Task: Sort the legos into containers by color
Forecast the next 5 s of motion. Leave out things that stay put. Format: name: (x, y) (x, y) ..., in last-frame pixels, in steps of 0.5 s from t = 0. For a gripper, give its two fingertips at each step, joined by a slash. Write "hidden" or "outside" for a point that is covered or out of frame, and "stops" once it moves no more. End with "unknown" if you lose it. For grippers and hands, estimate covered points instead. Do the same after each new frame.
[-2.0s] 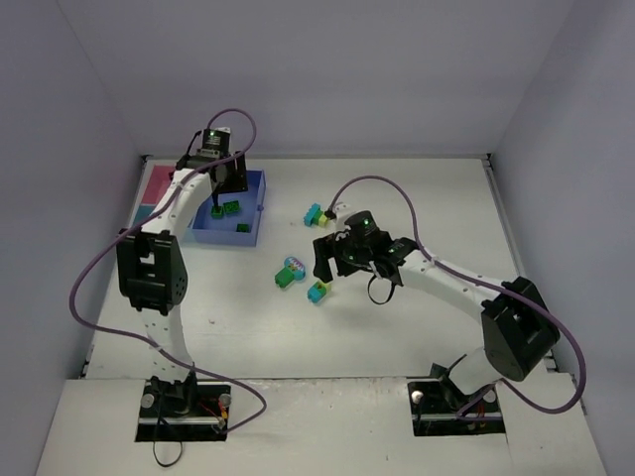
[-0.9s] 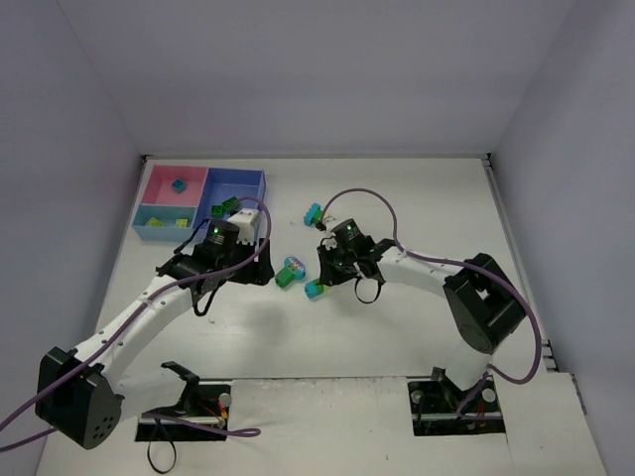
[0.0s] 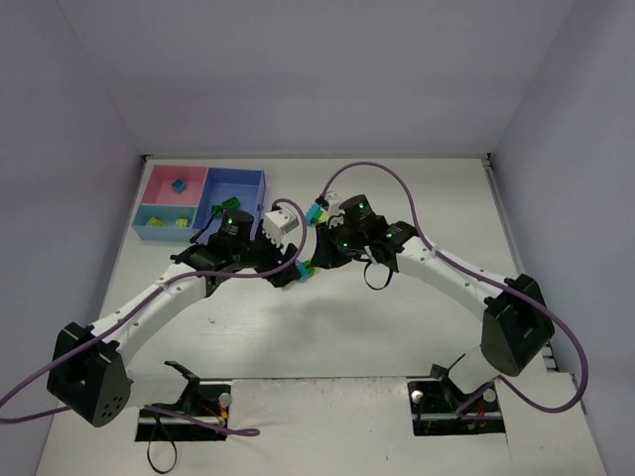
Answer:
small teal brick: (302, 272) (304, 275) (304, 269) (303, 267) (301, 265) (300, 264) (293, 257) (287, 252) (289, 255) stops
green brick: (309, 268) (311, 272) (311, 268) (309, 265) (307, 263) (305, 263) (299, 256) (295, 250) (297, 255) stops
lime brick: (316, 266) (317, 269) (318, 267) (322, 266) (334, 268) (342, 277) (343, 284) stops
robot's left gripper: (287, 260)/(301, 274) (299, 265)/(309, 279) (303, 270)/(306, 274) (303, 268)/(307, 274) (300, 268)/(304, 273) (299, 267)/(303, 272) (292, 264)/(296, 269) (293, 245)/(295, 251) (293, 256)/(294, 262) stops
robot's right gripper: (312, 263)/(314, 263) (314, 264)/(316, 263) (315, 262)/(317, 261) (317, 260)/(319, 259) (336, 255)/(338, 255) (340, 280)/(345, 279) (326, 273)/(339, 264) (316, 266)/(322, 248) (304, 254)/(305, 235) (300, 263)/(299, 244) (297, 260)/(297, 253)

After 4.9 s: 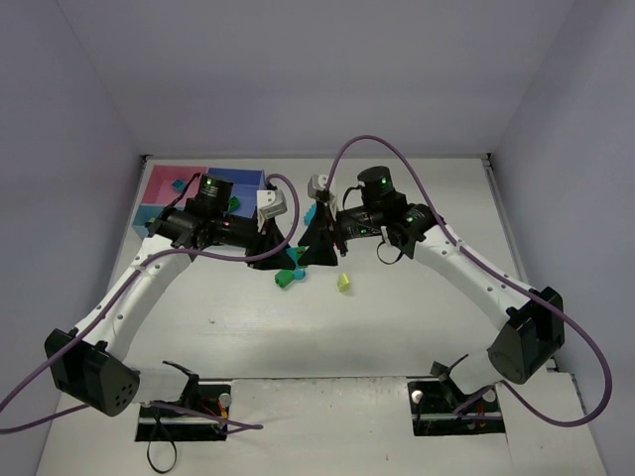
small teal brick: (292, 257) (294, 258) (260, 226) hidden (186, 192) hidden hidden (184, 193) (184, 193) (184, 193) hidden
green brick: (301, 257) (303, 258) (325, 250) (326, 251) (326, 252) (316, 241) (307, 238) (306, 228) (301, 225) (290, 221) (249, 197)
robot's left gripper: (295, 257)/(296, 264) (296, 257)/(297, 264) (268, 231)/(271, 236) (176, 170)/(183, 168) (181, 180)/(200, 174) (271, 199)/(287, 193) (294, 220)/(303, 214) (297, 229)/(305, 223) (307, 225)/(311, 221) (302, 223)/(305, 221) (243, 182)/(250, 180)
robot's right gripper: (297, 262)/(297, 249) (301, 261)/(301, 254) (322, 252)/(324, 246) (323, 252)/(326, 246) (323, 254)/(325, 248) (314, 241)/(315, 234) (303, 248)/(303, 239) (301, 233)/(302, 223) (299, 228)/(300, 219) (308, 239)/(316, 208) (340, 244)/(364, 218)

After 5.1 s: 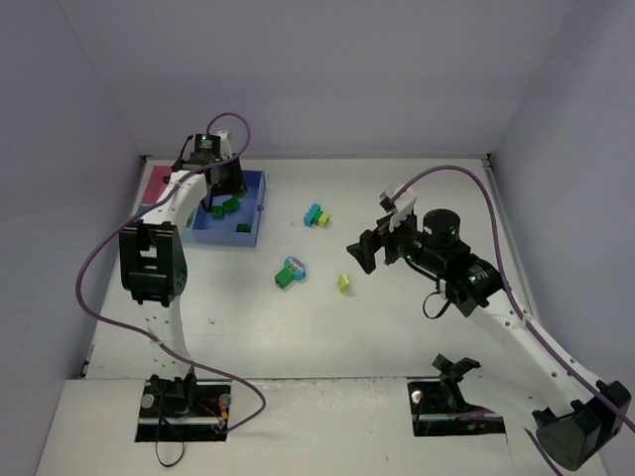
green brick: (239, 191) (245, 212) (246, 216) (246, 216) (246, 216) (246, 216) (246, 216) (246, 216) (246, 216) hidden (246, 216)
lime brick: (343, 284) (343, 284) (343, 284) hidden hidden hidden (175, 207) (175, 218) hidden (175, 222) (175, 222)
robot's left gripper: (240, 190)/(247, 189) (244, 208)/(263, 208) (322, 265)/(340, 280) (338, 268)/(353, 284) (340, 276)/(344, 281) (234, 202)/(242, 203) (175, 204)/(182, 203) (170, 210)/(191, 205) (248, 238)/(270, 245) (273, 271)/(291, 282) (285, 275)/(290, 278)
robot's right gripper: (347, 247)/(373, 223) (358, 244)/(388, 224) (402, 229)/(436, 231) (401, 237)/(432, 242) (400, 240)/(430, 244) (394, 242)/(422, 246) (389, 242)/(417, 246) (366, 250)/(393, 248) (351, 247)/(376, 243) (345, 251)/(369, 245) (346, 254)/(370, 248)

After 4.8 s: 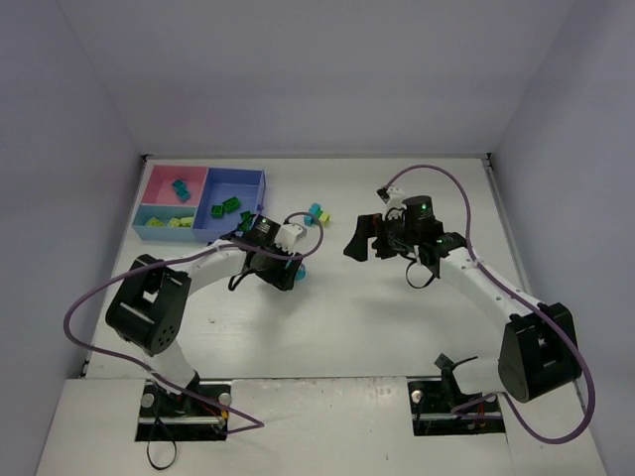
green brick: hidden hidden (308, 250) hidden hidden hidden hidden (308, 251) (313, 249) (321, 246) (327, 248)
rounded teal printed brick: (295, 268) (299, 261) (311, 248) (316, 243) (318, 244) (319, 244) (316, 245) (315, 246) (322, 243) (332, 240) (337, 243)
robot's left gripper: (278, 276)/(292, 286) (285, 272)/(290, 275) (299, 250)/(303, 256) (303, 248)/(307, 255) (305, 249)/(308, 256) (305, 249)/(308, 256) (294, 240)/(307, 263) (297, 249)/(303, 261) (302, 254)/(306, 261) (297, 257)/(300, 264) (253, 227)/(258, 231)
robot's right gripper: (345, 251)/(369, 246) (345, 253)/(369, 248) (324, 235)/(343, 233) (308, 244)/(325, 245) (305, 248)/(317, 249) (306, 248)/(311, 248) (306, 250)/(311, 250) (305, 251)/(310, 251) (310, 250)/(315, 250) (326, 242)/(330, 243) (329, 247)/(334, 248)

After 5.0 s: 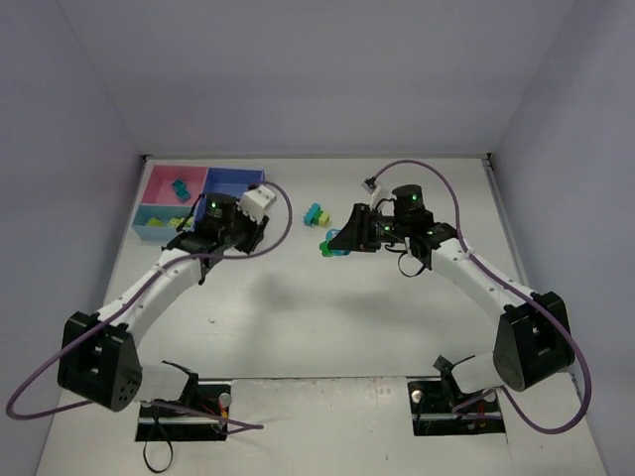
green brick: (326, 248) (327, 249) (325, 244) (321, 243) (317, 241) hidden hidden hidden (206, 226) (206, 226) hidden
rounded teal printed brick: (337, 243) (338, 244) (335, 239) (333, 239) (330, 239) (329, 238) (342, 227) (353, 223) (355, 227) (338, 230) (322, 228)
robot's left gripper: (257, 231)/(262, 235) (224, 205)/(242, 211) (278, 221)/(292, 237) (305, 244)/(315, 265) (312, 237)/(322, 259) (320, 239)/(325, 248) (317, 245)/(321, 253) (257, 215)/(264, 218) (229, 206)/(247, 208) (235, 192)/(260, 191) (288, 227)/(307, 225)
robot's right gripper: (329, 247)/(334, 247) (330, 248)/(335, 248) (328, 243)/(332, 243) (323, 243)/(327, 244) (319, 244)/(323, 244) (318, 242)/(322, 243) (327, 235)/(331, 236) (347, 226)/(351, 227) (348, 232)/(353, 232) (328, 240)/(332, 237) (317, 239)/(320, 231)

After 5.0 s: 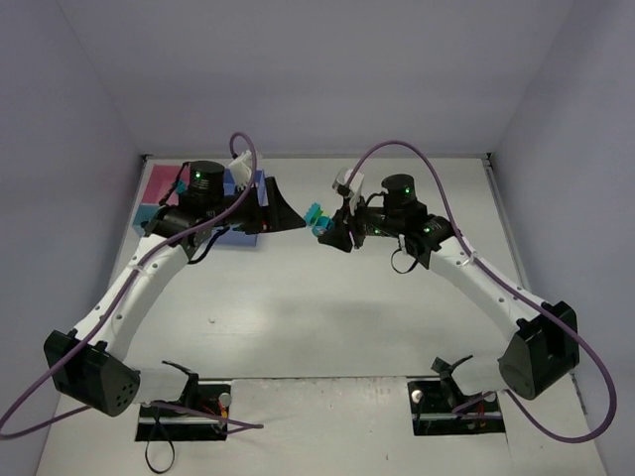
rounded teal printed brick: (322, 228) (307, 238) (307, 237) (267, 213) (219, 185) (186, 186) (177, 186) hidden (177, 185) stops
long teal brick: (312, 214) (312, 214) (312, 214) (312, 214) (312, 214) (312, 214) (312, 214) (312, 214) (309, 214) (303, 220) (299, 228)
green brick: (317, 217) (317, 217) (317, 217) (317, 217) (317, 217) (317, 217) (317, 217) (317, 217) (315, 216) (310, 222) (308, 231)
robot's left gripper: (285, 226)/(304, 223) (307, 236)/(325, 231) (312, 241)/(322, 239) (303, 236)/(312, 235) (210, 181)/(220, 177) (177, 181)/(193, 175) (167, 176)/(192, 167) (200, 225)/(227, 219) (206, 257)/(232, 250) (219, 255)/(244, 248) (264, 241)/(286, 234)
robot's right gripper: (318, 239)/(322, 231) (304, 248)/(306, 239) (303, 249)/(305, 240) (305, 248)/(317, 220) (331, 229)/(357, 210) (328, 231)/(354, 216) (324, 223)/(343, 207) (319, 225)/(335, 208) (317, 220)/(324, 211) (316, 235)/(321, 229) (306, 239)/(310, 230)

